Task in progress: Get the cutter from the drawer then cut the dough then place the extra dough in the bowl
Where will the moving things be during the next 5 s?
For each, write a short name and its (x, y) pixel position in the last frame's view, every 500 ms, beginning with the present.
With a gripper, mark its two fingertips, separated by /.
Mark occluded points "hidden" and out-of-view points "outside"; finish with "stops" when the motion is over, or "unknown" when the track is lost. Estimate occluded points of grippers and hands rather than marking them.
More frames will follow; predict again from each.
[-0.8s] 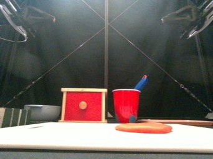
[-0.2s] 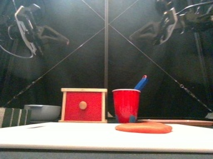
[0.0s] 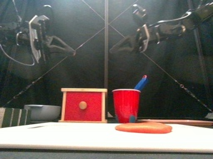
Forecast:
red drawer with wooden knob: (84, 106) (84, 106) (84, 106) (84, 106) (84, 106) (84, 106) (84, 107) (83, 107) (82, 107) (80, 106) (79, 106)
left gripper: (75, 53)/(74, 54) (82, 70)/(81, 71) (87, 79)/(85, 81) (89, 85)/(85, 92) (88, 92)/(79, 104) (88, 101)/(79, 112) (89, 103)/(83, 111) (88, 104)/(83, 110) (87, 104)/(81, 111) (86, 104)/(79, 112) (84, 103)/(76, 112)
right gripper: (110, 51)/(111, 52) (80, 76)/(81, 77) (79, 85)/(80, 86) (78, 90)/(80, 90) (78, 90)/(79, 90) (77, 90)/(79, 90) (77, 91)/(78, 91) (76, 90)/(78, 90) stops

